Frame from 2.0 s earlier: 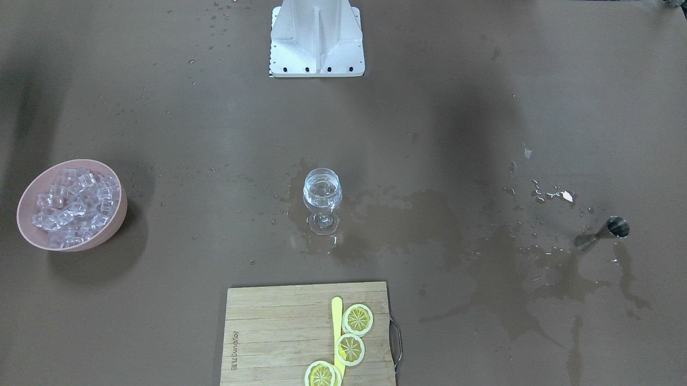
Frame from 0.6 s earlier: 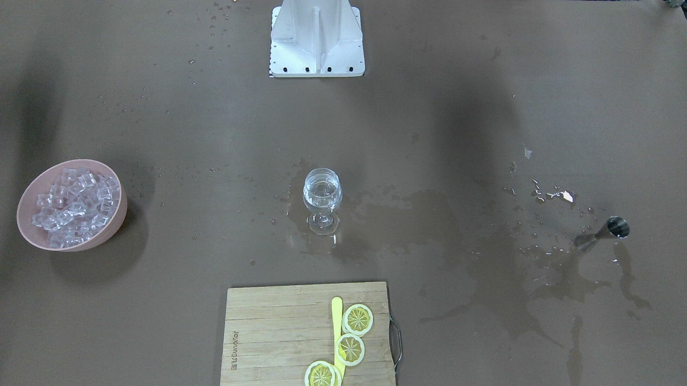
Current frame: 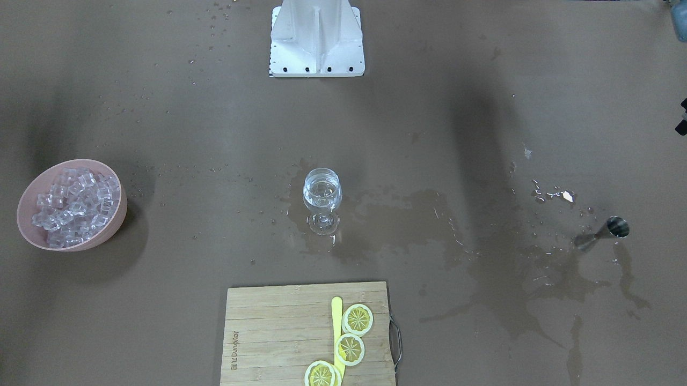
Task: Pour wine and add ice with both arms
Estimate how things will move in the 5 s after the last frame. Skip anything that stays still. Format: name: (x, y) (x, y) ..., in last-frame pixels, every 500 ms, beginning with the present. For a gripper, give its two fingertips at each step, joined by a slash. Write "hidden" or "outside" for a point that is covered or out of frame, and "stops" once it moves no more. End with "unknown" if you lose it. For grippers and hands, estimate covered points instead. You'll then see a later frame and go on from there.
robot's left gripper: outside/(679, 134) (686, 164)/(647, 158) (652, 188)/(613, 184) (644, 208)/(605, 204) (628, 216)/(590, 212) (629, 220)/(590, 217) (622, 231)/(583, 228) (623, 237)/(584, 234) stops
robot's right gripper: outside (11, 197)/outside (63, 201)/(11, 203) (75, 193)/(26, 194) (82, 194)/(37, 194) (85, 196)/(42, 196) (85, 204)/(44, 203) (85, 209)/(43, 205) (86, 210)/(47, 204) (96, 206)/(63, 201) (92, 204)/(69, 200)

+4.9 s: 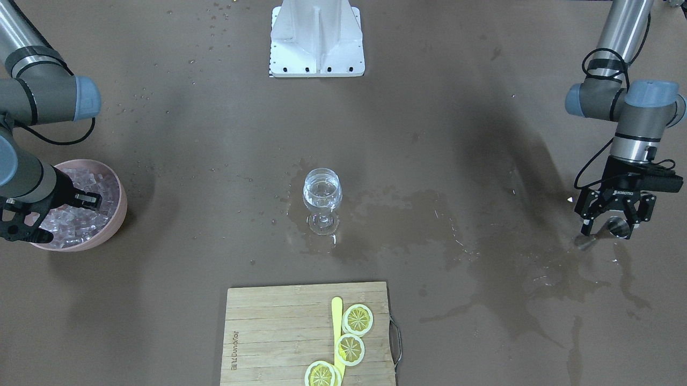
robot's left gripper: (623, 238)/(585, 235) (620, 239)/(585, 237) (621, 240)/(590, 238) (619, 242)/(589, 239) (615, 246)/(588, 243) (612, 247)/(589, 245) (608, 246)/(585, 243) (604, 245)/(585, 244) (601, 246)/(587, 244) stops
robot's right gripper: (92, 204)/(70, 200) (93, 203)/(70, 199) (89, 204)/(65, 200) (90, 204)/(69, 201) (85, 205)/(71, 203) (79, 208)/(66, 205) (73, 209)/(60, 207) (75, 204)/(61, 202) (78, 197)/(64, 195) (73, 190)/(60, 188) (67, 187)/(54, 185)

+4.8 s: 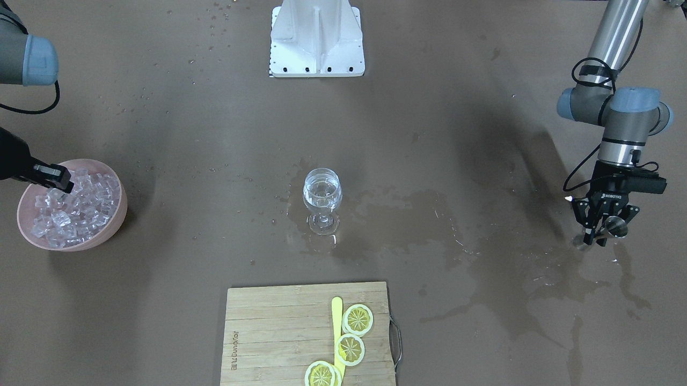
steel jigger: (601, 233) (600, 235) (599, 237) (598, 236) (596, 235) (592, 236) (571, 247) (549, 245) (526, 240) (497, 234) (453, 227)
clear ice cube: (56, 195) (55, 195) (55, 195) (53, 195) (51, 195) (47, 193) (46, 193) (41, 192) (35, 191) (30, 189) (27, 186)
robot's left gripper: (599, 246)/(588, 245) (598, 246)/(587, 245) (597, 245)/(587, 244) (596, 244)/(587, 243) (595, 243)/(586, 242) (588, 244)/(579, 242) (564, 259)/(554, 256) (544, 268)/(534, 264) (524, 259)/(514, 255) (496, 248)/(484, 243) (444, 245)/(433, 240)
robot's right gripper: (68, 187)/(55, 185) (67, 187)/(53, 185) (67, 187)/(54, 185) (66, 188)/(52, 186) (63, 187)/(50, 185) (60, 187)/(47, 185) (60, 186)/(46, 184) (53, 187)/(39, 184) (49, 186)/(35, 183) (44, 183)/(30, 181) (40, 180)/(26, 178)

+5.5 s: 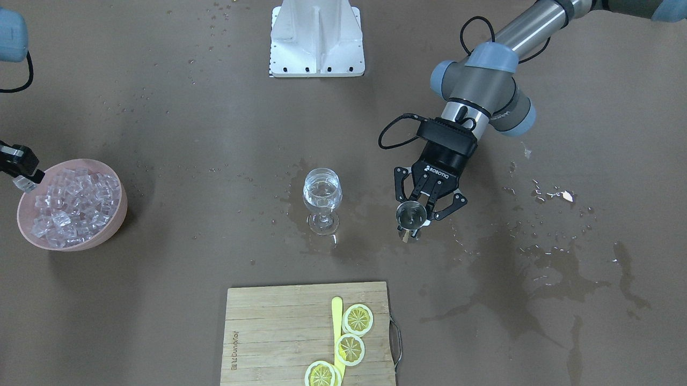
steel jigger: (410, 221) (389, 210) (380, 205) (373, 200) (366, 195) (365, 195) (365, 195) (364, 196) (363, 196) stops
clear ice cube: (24, 183) (25, 183) (30, 188) (36, 194) (42, 199) (43, 200) (43, 200) hidden hidden hidden hidden
robot's left gripper: (411, 238)/(400, 233) (391, 229)/(380, 224) (382, 222)/(372, 217) (372, 213)/(363, 209) (370, 212)/(361, 208) (368, 211)/(360, 207) (368, 211)/(361, 208) (370, 214)/(363, 211) (366, 212)/(360, 209) stops
robot's right gripper: (39, 178)/(25, 176) (40, 179)/(25, 177) (42, 177)/(28, 176) (44, 177)/(29, 175) (46, 176)/(32, 175) (60, 174)/(43, 172) (70, 180)/(50, 179) (75, 203)/(55, 202) (84, 212)/(63, 211) (84, 214)/(62, 214) (90, 211)/(67, 210)

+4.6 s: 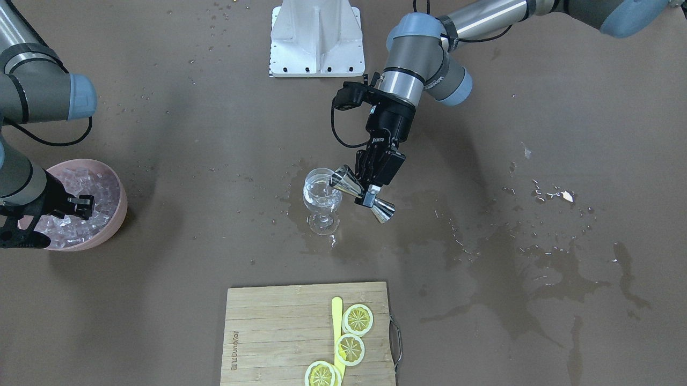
steel jigger: (361, 193) (359, 191) (358, 190) (358, 188) (358, 187) (361, 187) (364, 188) (366, 189) (362, 185) (358, 181) (354, 177)
robot's left gripper: (365, 209)/(360, 207) (366, 207)/(361, 206) (359, 203)/(355, 202) (358, 201)/(355, 201) (362, 200)/(359, 200) (366, 201)/(364, 202) (368, 201)/(366, 202) (369, 203)/(368, 204) (371, 203)/(370, 204) (366, 198)/(366, 200) (357, 191)/(357, 193)
robot's right gripper: (85, 214)/(62, 213) (93, 208)/(70, 207) (93, 201)/(71, 199) (93, 199)/(74, 197) (89, 199)/(72, 198) (82, 202)/(66, 200) (80, 202)/(67, 201) (78, 204)/(62, 202) (77, 204)/(61, 202) stops

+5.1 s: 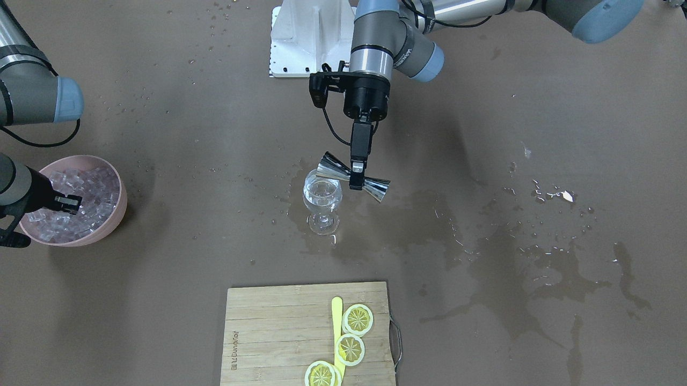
steel jigger: (353, 177) (348, 165) (398, 182) (455, 203) (515, 219) (581, 222) (603, 221) (607, 222) stops
clear ice cube: (69, 214) (64, 213) (75, 197) (89, 180) (98, 168) hidden hidden hidden hidden hidden hidden
robot's left gripper: (356, 189)/(356, 191) (350, 176)/(348, 178) (380, 197)/(373, 197) (447, 224)/(436, 221) (523, 240)/(510, 236) (580, 236)/(568, 233) (601, 234)/(590, 231) (607, 236)/(596, 233) stops
robot's right gripper: (73, 208)/(59, 206) (71, 207)/(57, 206) (68, 198)/(54, 197) (71, 172)/(56, 170) (151, 166)/(135, 164) (273, 175)/(257, 175) (312, 167)/(297, 168) (314, 168)/(299, 169) (325, 179)/(311, 180) (328, 181)/(309, 182) (338, 179)/(296, 182)

